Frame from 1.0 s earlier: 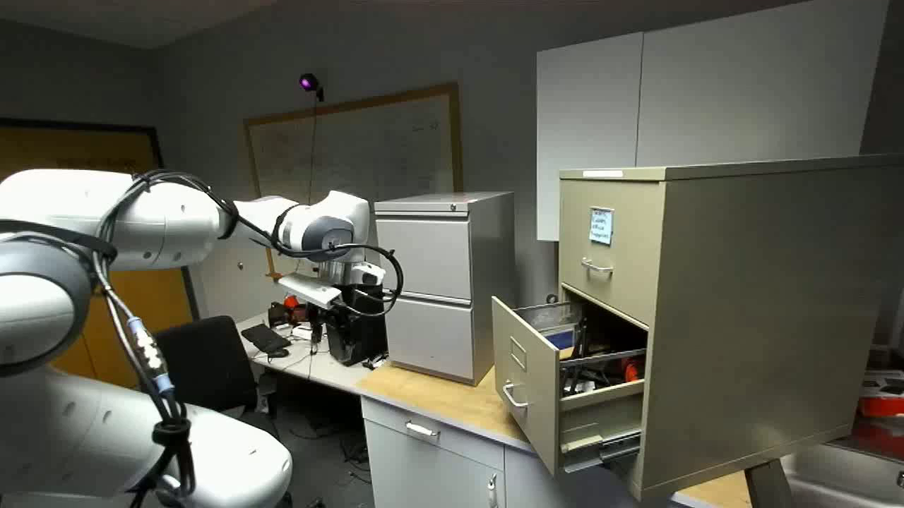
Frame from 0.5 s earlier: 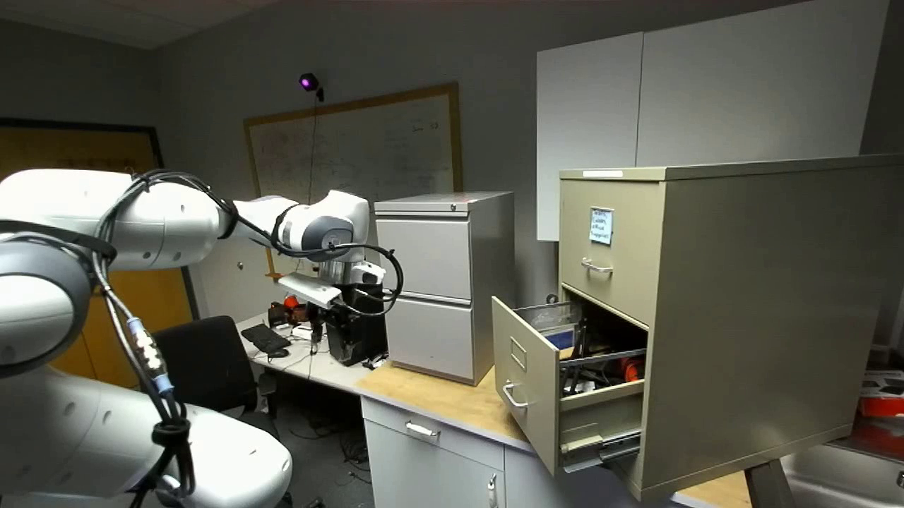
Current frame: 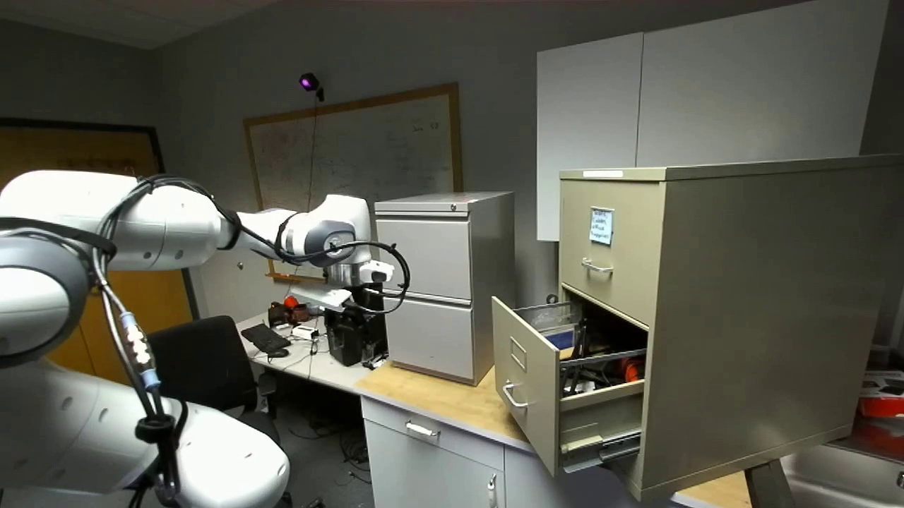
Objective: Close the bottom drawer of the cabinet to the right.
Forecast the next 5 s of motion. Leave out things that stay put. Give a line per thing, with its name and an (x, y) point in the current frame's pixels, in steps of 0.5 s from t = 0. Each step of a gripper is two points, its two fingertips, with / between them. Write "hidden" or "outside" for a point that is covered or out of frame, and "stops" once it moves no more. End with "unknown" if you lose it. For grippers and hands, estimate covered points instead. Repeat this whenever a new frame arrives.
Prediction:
beige metal file drawer: (562, 378) (562, 378) (562, 378) (564, 378) (566, 377) (568, 377) (568, 377) (568, 377) (568, 377) (573, 375) (589, 371)
gripper: (369, 357)/(342, 347) (433, 353)/(414, 353) (466, 351)/(463, 352) (482, 322)/(481, 323) (496, 295)/(496, 296) (502, 295)/(502, 296) (495, 295)/(494, 295) (465, 311)/(465, 311) (505, 320)/(505, 321) (524, 334)/(523, 335) (550, 329)/(550, 329)

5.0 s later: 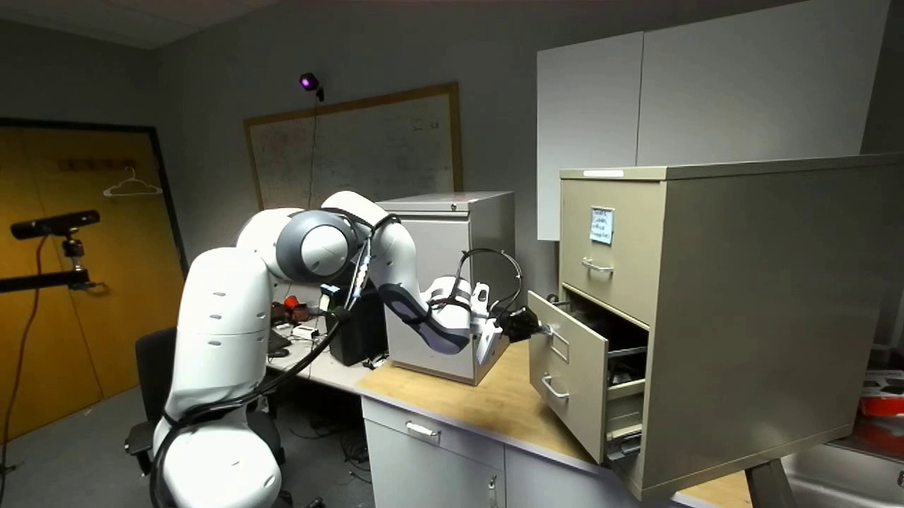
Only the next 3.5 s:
beige metal file drawer: (589, 371) (602, 367) stops
gripper: (550, 329)/(550, 329) (575, 320)/(575, 321) (599, 298)/(599, 298) (595, 302)/(595, 302) (576, 293)/(576, 293) (511, 308)/(511, 308) (516, 328)/(516, 328) (552, 341)/(552, 341)

